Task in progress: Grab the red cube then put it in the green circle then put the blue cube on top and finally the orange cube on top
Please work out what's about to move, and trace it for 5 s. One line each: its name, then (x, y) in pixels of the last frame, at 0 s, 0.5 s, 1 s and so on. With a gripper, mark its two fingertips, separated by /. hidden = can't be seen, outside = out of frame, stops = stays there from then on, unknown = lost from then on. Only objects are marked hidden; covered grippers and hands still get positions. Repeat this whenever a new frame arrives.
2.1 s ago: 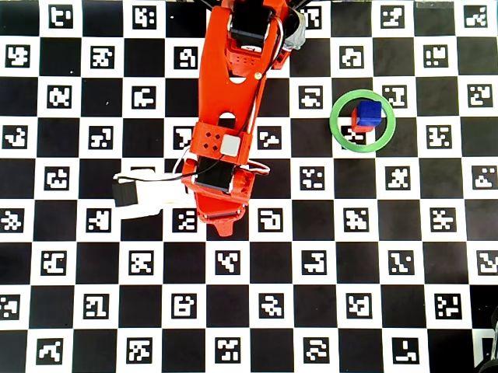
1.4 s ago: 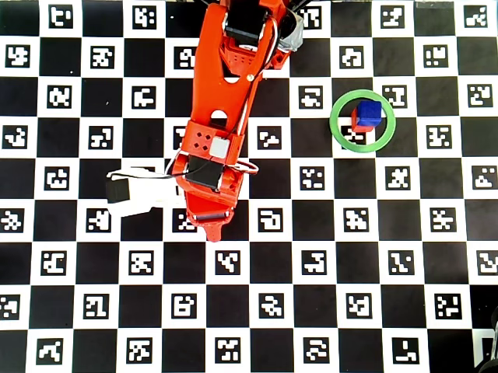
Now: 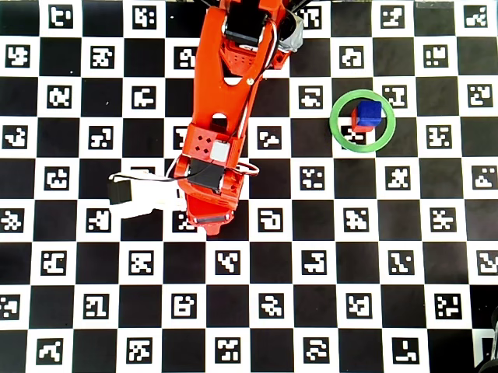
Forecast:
orange cube: hidden hidden hidden (282, 182) (306, 168) (340, 142) (360, 124) (372, 113) (372, 106) (374, 106) (376, 108)
red robot gripper: (213, 234)/(215, 204) (215, 225)/(217, 199) (227, 216)/(229, 190) (264, 205)/(265, 177) (307, 185)/(309, 157) (344, 159)/(343, 131) (365, 141)/(360, 113) (377, 131)/(371, 103) (380, 124)/(372, 96) (382, 125)/(374, 96) (383, 127)/(375, 99)

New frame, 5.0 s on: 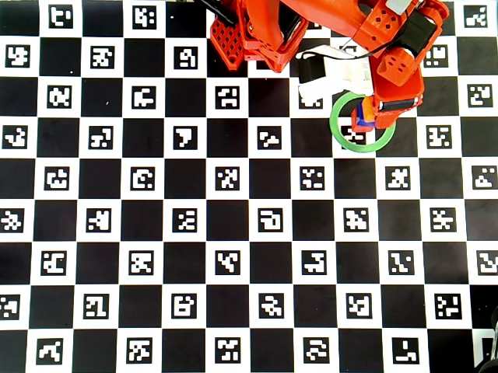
red robot gripper: (383, 127)/(374, 99) (385, 126)/(376, 97) (384, 127)/(374, 98) (384, 131)/(374, 99) (384, 144)/(375, 99) (387, 152)/(377, 99) (394, 154)/(383, 99) (374, 169)/(365, 115) (307, 186)/(304, 149) (255, 167)/(246, 157) (245, 147)/(237, 146)

